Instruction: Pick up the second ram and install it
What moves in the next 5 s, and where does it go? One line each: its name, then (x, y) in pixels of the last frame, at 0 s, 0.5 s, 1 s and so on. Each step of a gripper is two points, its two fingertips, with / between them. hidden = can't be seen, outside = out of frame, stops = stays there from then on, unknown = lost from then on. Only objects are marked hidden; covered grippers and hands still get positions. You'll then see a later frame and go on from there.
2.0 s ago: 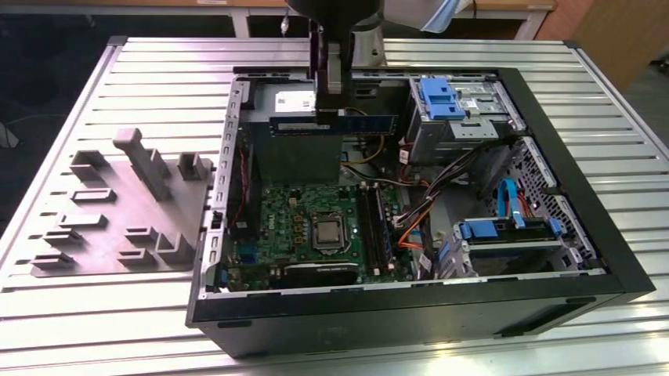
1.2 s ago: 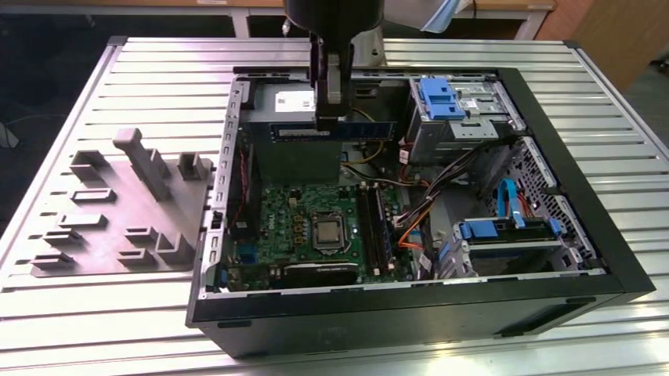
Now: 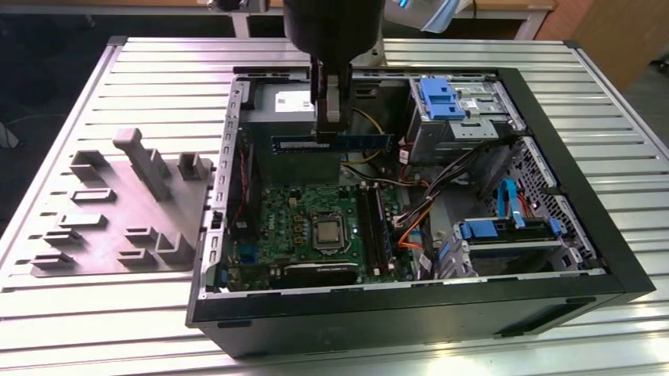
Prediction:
blue RAM stick: (332, 143) (332, 149) (332, 154) (333, 159) (333, 162) (334, 165) (334, 169) (334, 171) (334, 174) (333, 177) (332, 180)
gripper: (325, 142)/(325, 143) (325, 148)/(325, 149) (325, 154)/(325, 155) (326, 158)/(326, 159) (327, 162)/(327, 163) (327, 165)/(327, 166) (328, 167)/(328, 168) (328, 170)/(328, 171) (328, 173)/(328, 174) (328, 177)/(328, 177) (327, 179)/(327, 180)

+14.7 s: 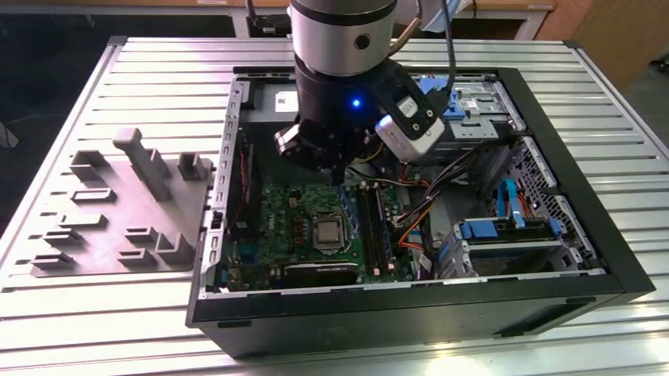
blue RAM stick: (337, 184) (337, 184) (338, 184) (338, 185) (338, 185) (338, 186) (342, 186) (347, 187) (351, 189) (356, 190) (359, 192)
gripper: (336, 181)/(335, 181) (337, 182)/(336, 182) (338, 182)/(336, 183) (338, 183)/(337, 183) (338, 183)/(337, 183) (338, 184)/(337, 184) (342, 184)/(341, 185) (346, 186)/(345, 186) (351, 188)/(350, 188) (355, 189)/(354, 189) (360, 190)/(358, 190)

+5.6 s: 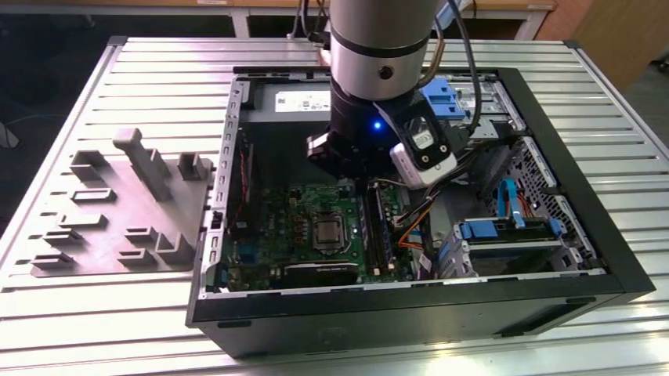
blue RAM stick: (362, 193) (362, 195) (362, 196) (363, 199) (364, 201) (364, 201) (365, 201) (365, 202) (366, 204) stops

